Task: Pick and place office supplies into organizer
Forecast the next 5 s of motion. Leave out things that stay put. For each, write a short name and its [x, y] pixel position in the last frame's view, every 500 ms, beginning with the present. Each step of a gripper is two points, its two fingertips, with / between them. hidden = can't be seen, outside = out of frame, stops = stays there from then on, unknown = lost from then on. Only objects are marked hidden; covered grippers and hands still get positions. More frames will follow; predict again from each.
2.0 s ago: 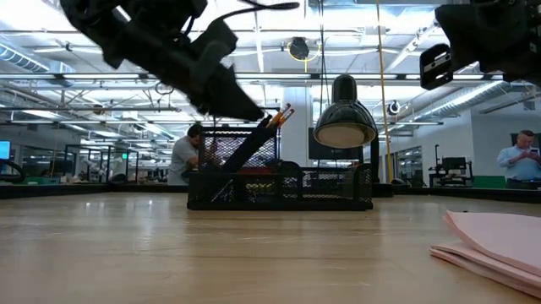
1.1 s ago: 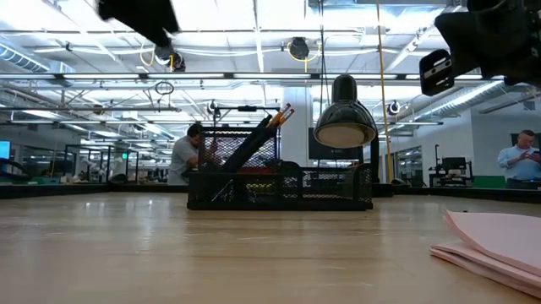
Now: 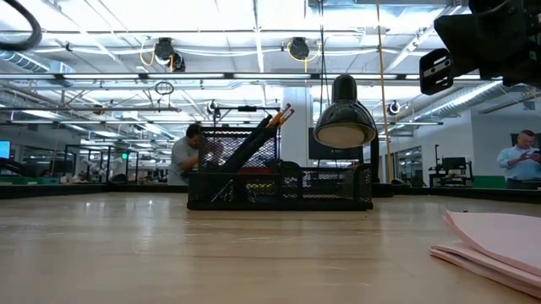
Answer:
red-handled scissors: hidden hidden hidden hidden hidden [17, 215] [9, 218] [11, 220] [7, 222] stops
robot's left gripper: outside outside outside outside outside outside outside outside outside outside [9, 179]/outside
robot's right gripper: [438, 29]/[437, 29] [438, 29]/[437, 29] [438, 27]/[437, 27] [437, 27]/[436, 27] [437, 24]/[436, 24] [437, 18]/[436, 18] [438, 18]/[437, 19] [438, 10]/[438, 10] [438, 8]/[437, 8] [438, 13]/[437, 13] [438, 17]/[437, 17]

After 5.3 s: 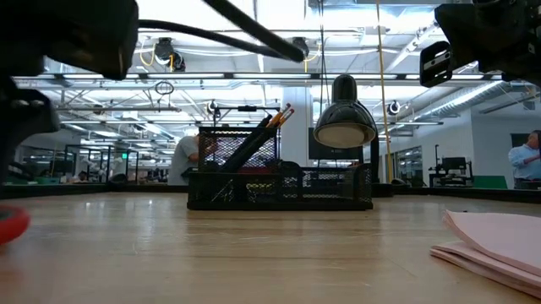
red-handled scissors: [3, 225] [3, 218] [31, 191] [108, 90] [198, 8] [243, 16] [242, 50] [241, 84] [239, 98] [237, 97] [234, 96]
black mesh desk organizer: [275, 176] [275, 176] [275, 176] [275, 176] [275, 176] [275, 176] [275, 176] [275, 176] [268, 175] [258, 175] [247, 175]
robot's left gripper: outside outside [43, 245]/[38, 247] [191, 67]/[191, 65] outside outside [293, 12]/[294, 10] [269, 53]/[270, 51] [262, 68]/[264, 66] [268, 67]/[269, 65] [260, 63]/[262, 61]
robot's right gripper: [438, 17]/[437, 17] [437, 17]/[436, 17] [437, 17]/[436, 17] [437, 12]/[437, 12] [438, 0]/[438, 1] outside [440, 0]/[439, 1] [439, 4]/[439, 4] stops

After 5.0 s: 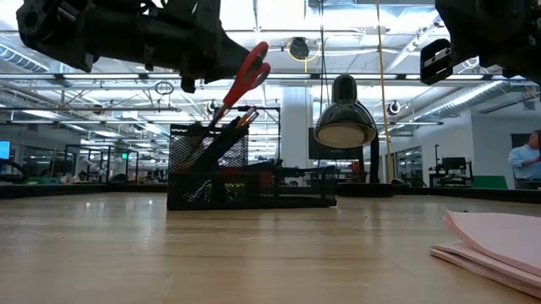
red-handled scissors: [234, 96] [229, 104] [223, 112] [213, 121] [210, 128] [211, 129] stops
black mesh desk organizer: [247, 175] [240, 175] [233, 175] [228, 175] [221, 175] [218, 175] [218, 175] [218, 175] [218, 175] [216, 175] [214, 175]
robot's left gripper: [260, 63]/[262, 61] [253, 91]/[255, 89] [252, 77]/[254, 75] [236, 94]/[238, 93] [234, 102]/[238, 100] [235, 100]/[243, 96] [238, 64]/[242, 56] [190, 130]/[190, 129] [165, 188]/[165, 188] [159, 203]/[159, 203] [162, 204]/[162, 204]
robot's right gripper: [438, 7]/[438, 7] [438, 7]/[438, 7] [438, 6]/[438, 7] [438, 7]/[438, 7] [438, 7]/[438, 7] [438, 7]/[438, 7] [438, 11]/[438, 11] [433, 16]/[433, 17] [434, 16]/[433, 16] [433, 18]/[433, 18] [433, 22]/[433, 22]

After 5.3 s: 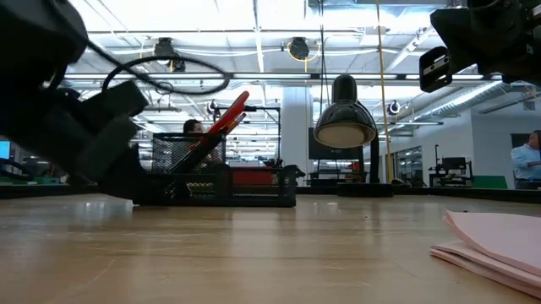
pink sticky note pad: [506, 249] [506, 249] [506, 249] [506, 249] [506, 249] [506, 249] [487, 248] [452, 244] [393, 229] [354, 218] [343, 215]
robot's left gripper: [166, 205]/[166, 205] [246, 125]/[246, 124] [311, 148]/[312, 148] [326, 141]/[326, 141] [396, 6]/[399, 2] outside [513, 252]/[514, 252] [354, 294]/[355, 296] [308, 283]/[308, 285] [295, 259]/[295, 260] [333, 158]/[335, 162]
robot's right gripper: [433, 22]/[433, 22] [442, 36]/[442, 36] [426, 32]/[425, 33] outside outside [423, 32]/[401, 43] [415, 40]/[395, 49] [416, 38]/[396, 48] [467, 43]/[425, 54] [475, 50]/[428, 60] [477, 61]/[430, 66]

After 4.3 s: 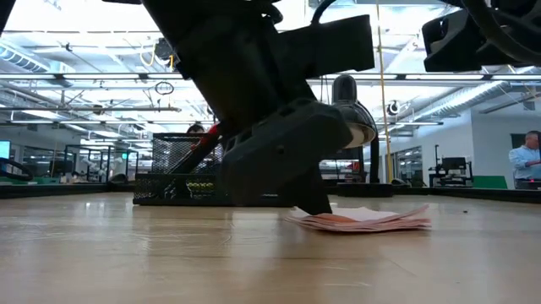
pink sticky note pad: [358, 220] [348, 217] [343, 215] [343, 215] [347, 216] [354, 213] [361, 210] [369, 206] [370, 187] [315, 139] [276, 124]
robot's left gripper: [291, 267]/[291, 268] [315, 202]/[316, 206] [338, 155]/[341, 159] [310, 146]/[312, 148] [289, 191]/[291, 194] [288, 222]/[290, 226] [303, 222]/[306, 225] [303, 228]/[305, 231] [279, 117]/[280, 117] outside outside
robot's right gripper: [475, 50]/[428, 59] [475, 51]/[428, 59] [469, 109]/[423, 101] [470, 153]/[416, 132] [430, 217]/[385, 175] [407, 237]/[370, 197] [411, 281]/[375, 239] [393, 261]/[388, 256] [367, 197]/[367, 197] [295, 120]/[295, 120] [263, 108]/[263, 108]

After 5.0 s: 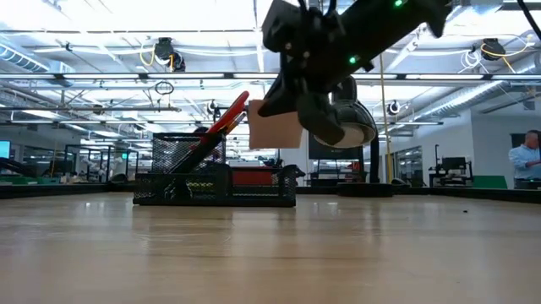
pink sticky note pad: [276, 124] [264, 153] [256, 166] [255, 174] [255, 180] [255, 183] [255, 184] [255, 190] [255, 195] stops
robot's right gripper: [263, 108]/[263, 108] [251, 135]/[251, 135] [244, 149]/[244, 149] [237, 159]/[237, 159] [238, 167]/[238, 165] [237, 173]/[238, 161] [236, 172]/[236, 159] [245, 186]/[243, 174] [238, 108]/[240, 102] outside [389, 16]/[389, 16]

